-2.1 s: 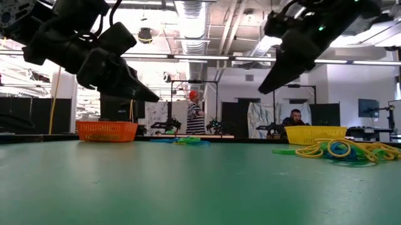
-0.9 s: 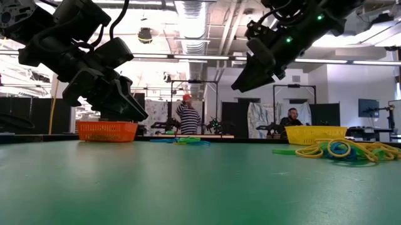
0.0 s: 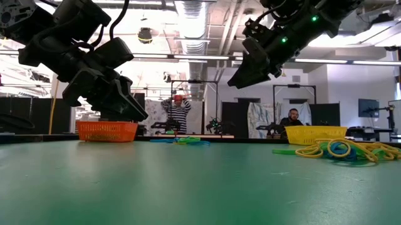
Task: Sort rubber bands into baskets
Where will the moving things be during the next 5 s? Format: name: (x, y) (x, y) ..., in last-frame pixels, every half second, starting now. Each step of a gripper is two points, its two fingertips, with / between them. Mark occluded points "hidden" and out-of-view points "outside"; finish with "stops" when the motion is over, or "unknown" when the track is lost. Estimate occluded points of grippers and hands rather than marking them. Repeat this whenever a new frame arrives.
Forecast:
robot's left gripper: (146, 118)/(143, 120) (151, 111)/(149, 111) (154, 107)/(153, 106) (153, 107)/(152, 106) (153, 107)/(152, 106) (154, 107)/(153, 106) (153, 109)/(152, 107) (156, 88)/(157, 87) (148, 81)/(149, 80) (145, 86)/(146, 84) (146, 86)/(146, 84)
robot's right gripper: (229, 85)/(237, 88) (229, 85)/(237, 88) (230, 87)/(237, 89) (229, 87)/(237, 89) (229, 87)/(237, 89) (221, 99)/(228, 100) (207, 128)/(215, 127) (206, 124)/(213, 124) (212, 127)/(218, 127) (205, 120)/(211, 119) (197, 108)/(204, 110)

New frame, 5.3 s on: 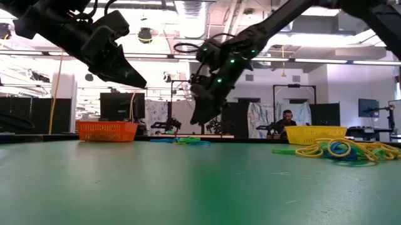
green rubber band: (189, 139) (189, 139) (189, 139) (189, 139) (189, 139) (189, 139) (189, 139) (189, 139) (189, 139) (186, 133) (178, 109)
green rubber band: (187, 141) (187, 141) (187, 141) (187, 141) (187, 141) (187, 141) (187, 141) (187, 141) (187, 141) (184, 134) (177, 110)
robot's left gripper: (145, 87)/(145, 85) (143, 88)/(144, 87) (142, 90)/(142, 89) (140, 92)/(141, 91) (140, 93)/(140, 91) (157, 88)/(158, 88) (186, 123)/(186, 125) (183, 140)/(182, 142) (185, 140)/(185, 141) (183, 138)/(183, 138) (178, 100)/(178, 100)
robot's right gripper: (193, 124)/(200, 125) (186, 134)/(194, 134) (204, 133)/(207, 131) (246, 123)/(243, 124) (281, 113)/(274, 115) (291, 109)/(282, 112) (306, 126)/(294, 125) (316, 143)/(301, 139) (308, 143)/(295, 139) (302, 140)/(290, 137) (291, 136)/(280, 133)

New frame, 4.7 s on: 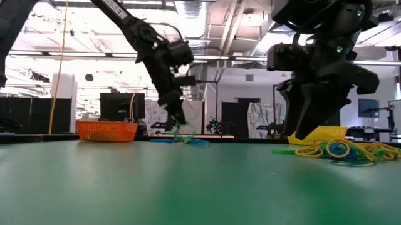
green rubber band: (185, 130) (174, 95) (178, 102) (174, 141) stops
green rubber band: (183, 132) (173, 96) (174, 104) (170, 144) stops
robot's left gripper: (184, 124)/(184, 124) (172, 86)/(172, 86) (175, 84)/(175, 84) (172, 96)/(171, 95) (168, 114)/(167, 113) (174, 141)/(172, 143) (175, 141)/(173, 142) (179, 139)/(177, 141) (176, 140)/(174, 142) (173, 142)/(172, 143) (170, 143)/(168, 144)
robot's right gripper: (298, 138)/(287, 136) (288, 134)/(277, 132) (276, 128)/(267, 127) (275, 128)/(266, 126) (272, 126)/(264, 125) (271, 125)/(263, 124) (269, 125)/(261, 123) (268, 124)/(261, 123) stops

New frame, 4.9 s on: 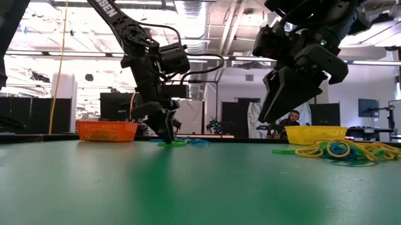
green rubber band: (175, 142) (173, 142) (172, 141) (164, 120) (148, 108) (124, 110) (117, 114) hidden hidden hidden hidden
robot's left gripper: (171, 142)/(169, 144) (170, 143)/(170, 143) (169, 139)/(169, 139) (182, 108)/(182, 108) (152, 94)/(152, 94) (127, 97)/(127, 97) (118, 109)/(118, 109) (117, 109)/(120, 109) (142, 103)/(142, 102) (157, 109)/(156, 108) (153, 143)/(151, 143)
robot's right gripper: (267, 121)/(260, 121) (267, 121)/(260, 121) (266, 121)/(260, 121) (240, 102)/(235, 103) (235, 99)/(232, 100) stops

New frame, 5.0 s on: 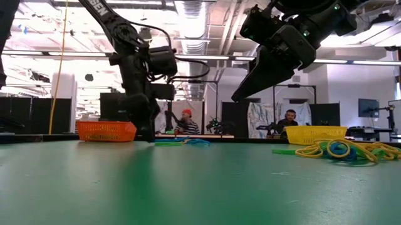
green rubber band: (168, 144) (168, 144) (168, 143) (166, 135) (165, 127) (148, 108) (127, 105) (117, 109) hidden hidden hidden
robot's left gripper: (153, 143)/(151, 143) (161, 140)/(159, 141) (162, 149)/(161, 150) (166, 144)/(166, 144) (161, 124)/(161, 124) (144, 99)/(144, 99) (123, 99)/(123, 99) (109, 108)/(109, 108) (104, 116)/(105, 117) (109, 117)/(112, 117) (129, 115)/(130, 114)
robot's right gripper: (235, 97)/(232, 100) (235, 97)/(232, 100) (235, 97)/(232, 100) (236, 97)/(233, 100) (237, 98)/(234, 101) (238, 99)/(235, 101) (239, 99)/(235, 102) (240, 99)/(236, 101) (240, 99)/(236, 101) (239, 99)/(236, 101) (246, 106)/(242, 108)

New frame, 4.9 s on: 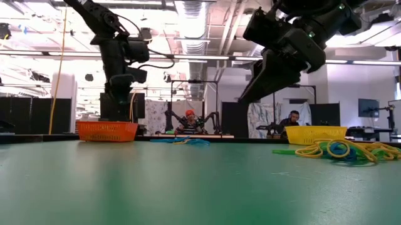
green rubber band: (287, 152) (287, 152) (287, 152) (287, 152) (267, 120) (246, 89) (228, 36) (217, 11) (215, 6) stops
robot's left gripper: (124, 115)/(126, 115) (151, 107)/(151, 106) (178, 81)/(174, 77) (185, 79)/(181, 76) (183, 87)/(180, 84) (196, 69)/(194, 65) (206, 49)/(206, 43) (214, 20)/(213, 11) (216, 8)/outside (216, 3)/outside (216, 5)/(216, 5)
robot's right gripper: (242, 102)/(238, 104) (278, 131)/(272, 129) (284, 137)/(279, 135) (291, 155)/(287, 152) (287, 160)/(286, 158) (255, 126)/(254, 126) (223, 39)/(223, 39) outside outside stops

